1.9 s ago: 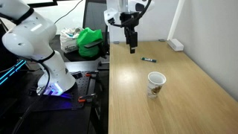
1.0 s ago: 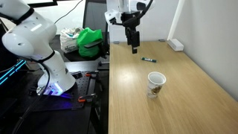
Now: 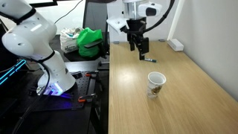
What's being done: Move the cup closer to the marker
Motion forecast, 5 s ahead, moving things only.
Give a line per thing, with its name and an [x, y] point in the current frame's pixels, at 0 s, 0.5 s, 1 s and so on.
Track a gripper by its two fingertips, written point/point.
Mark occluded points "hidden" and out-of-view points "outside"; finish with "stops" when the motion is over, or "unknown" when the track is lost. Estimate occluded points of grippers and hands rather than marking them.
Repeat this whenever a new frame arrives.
gripper: [142, 59]/[133, 51] [149, 64]/[138, 55] [156, 70]/[144, 61] [160, 73]/[147, 65] [162, 77]/[149, 68] [159, 80]/[147, 71] [158, 81]/[146, 71] [158, 80]/[146, 71] [157, 81]/[146, 71] [155, 82]/[145, 74] [151, 81]/[148, 78]

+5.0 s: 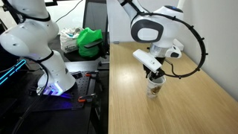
white printed paper cup: [155, 85] [154, 85] [154, 82] [154, 79] [155, 75] [156, 72] [157, 69] [158, 66] [158, 64] [158, 62] [158, 60]
gripper: [151, 81]/[148, 78] [150, 80]/[149, 78] [150, 78]/[148, 77] [150, 75]/[148, 74] [151, 71]/[149, 70] [152, 67]/[150, 67] [153, 65]/[151, 64] [154, 62]/[152, 62] [154, 61]/[152, 60] [154, 59]/[152, 59] [154, 57]/[152, 57]

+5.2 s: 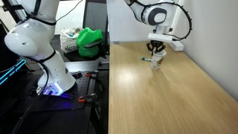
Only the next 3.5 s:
gripper: [154, 56]/[152, 56] [155, 55]/[153, 54] [154, 57]/[148, 56] [155, 56]/[149, 55] [157, 53]/[151, 52] [160, 49]/[153, 48] [163, 44]/[151, 44] [162, 38]/[151, 39]

